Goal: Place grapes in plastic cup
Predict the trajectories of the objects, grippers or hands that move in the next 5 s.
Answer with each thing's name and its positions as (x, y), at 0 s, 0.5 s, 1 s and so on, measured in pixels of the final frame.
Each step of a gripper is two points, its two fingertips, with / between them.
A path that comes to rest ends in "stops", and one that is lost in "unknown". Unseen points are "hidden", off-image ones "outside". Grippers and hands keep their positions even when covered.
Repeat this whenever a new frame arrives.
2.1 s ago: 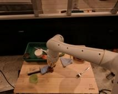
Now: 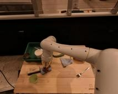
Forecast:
bunch of dark red grapes: (46, 69) (47, 69) (46, 69) (45, 69) (42, 68) (39, 68) (36, 69) (34, 70) (31, 73) (30, 75) (31, 77)
robot's right gripper: (46, 68)/(44, 68) (45, 68)/(44, 68) (45, 68)/(44, 67) (44, 67)/(42, 67) (42, 67)/(40, 67) (39, 67)/(37, 66) (35, 67)/(34, 67) (32, 69)/(30, 69) (29, 72)/(27, 72) (28, 75)/(26, 75) (29, 76)/(27, 77)

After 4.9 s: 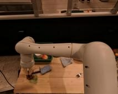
bunch of dark red grapes: (30, 76) (32, 78) (32, 78) (33, 78) stops
robot's right gripper: (28, 76)/(26, 76) (30, 77)/(28, 77) (31, 77)/(29, 77) (34, 76)/(28, 77) (39, 75)/(24, 76) (39, 74)/(22, 75) (37, 73)/(21, 74) (37, 73)/(21, 74) (39, 73)/(22, 74) (40, 74)/(24, 75) (41, 74)/(24, 75)

